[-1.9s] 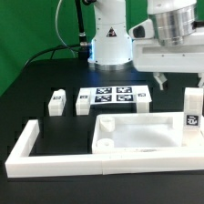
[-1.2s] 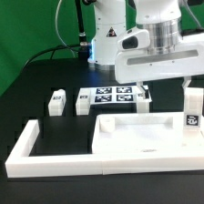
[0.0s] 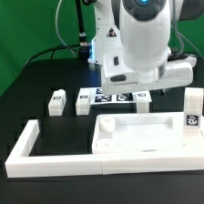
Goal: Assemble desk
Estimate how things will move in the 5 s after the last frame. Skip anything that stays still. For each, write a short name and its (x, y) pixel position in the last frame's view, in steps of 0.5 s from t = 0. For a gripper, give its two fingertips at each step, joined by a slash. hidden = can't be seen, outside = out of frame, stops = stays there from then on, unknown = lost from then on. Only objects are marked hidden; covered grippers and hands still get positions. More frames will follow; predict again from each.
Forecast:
white desk leg: (142, 100) (142, 100) hidden hidden hidden hidden hidden (114, 78) (113, 87) (111, 96) (100, 102)
gripper: (133, 98)/(159, 94) (132, 100)/(158, 98) (130, 104)/(156, 103) (135, 105)/(151, 104) (137, 105)/(148, 104) (129, 84)/(141, 83) (122, 86)/(134, 86) (101, 69)/(116, 67) (99, 75)/(114, 73) (103, 74)/(119, 74) (92, 81)/(108, 81)

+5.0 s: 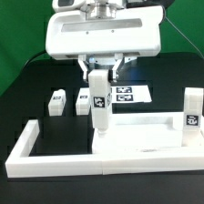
white desk leg: (100, 102) (101, 108) (102, 113) (102, 115) (102, 115) (102, 115) (102, 116) (102, 116) (101, 117) (104, 117) (108, 117)
gripper: (92, 81)/(108, 81) (92, 87)/(108, 87) (94, 94)/(110, 94) (94, 96)/(110, 96) (85, 95)/(120, 96) (83, 95)/(119, 95) (80, 98)/(115, 97) (88, 102)/(115, 102) (96, 101)/(109, 103) (108, 102)/(111, 107) (110, 101)/(117, 107)

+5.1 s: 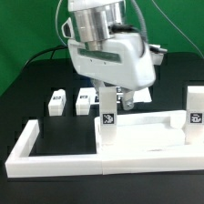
gripper: (107, 100)/(122, 107) (99, 102)/(131, 104) (94, 103)/(128, 102) (102, 103)/(115, 105) (113, 103)/(114, 108) (111, 101)/(119, 110) (105, 103)/(130, 108) (92, 105)/(124, 106) (100, 105)/(112, 107) (108, 105)/(110, 110) (108, 104)/(114, 112)

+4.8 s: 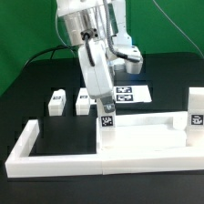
gripper: (110, 105)/(110, 110) (104, 102)/(127, 109) (90, 107)/(125, 106) (99, 107)/(114, 107) (100, 106)/(106, 110) (99, 105)/(103, 111) (97, 106)/(128, 108) (88, 110)/(124, 104) (98, 107)/(114, 107) (103, 105)/(111, 109) (109, 105)/(111, 112)

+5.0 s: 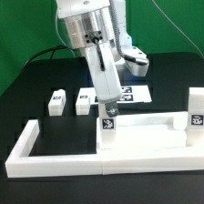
gripper: (109, 105)/(111, 112) (103, 105)/(125, 111) (88, 109)/(124, 107) (98, 108)/(113, 108) (98, 106)/(105, 110) (104, 106)/(104, 112) (98, 105)/(122, 111) (89, 113)/(126, 109) (97, 111)/(114, 111) (98, 109)/(107, 113) (102, 107)/(103, 114)

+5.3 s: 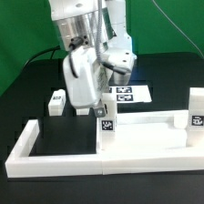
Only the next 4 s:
gripper: (105, 107)/(103, 114) (108, 106)/(98, 117) (120, 85)/(108, 98) (127, 78)/(116, 90) (144, 79)/(141, 94) (146, 83)/(143, 97) (150, 101)/(150, 112) (149, 116)/(150, 129) (150, 120)/(150, 125)

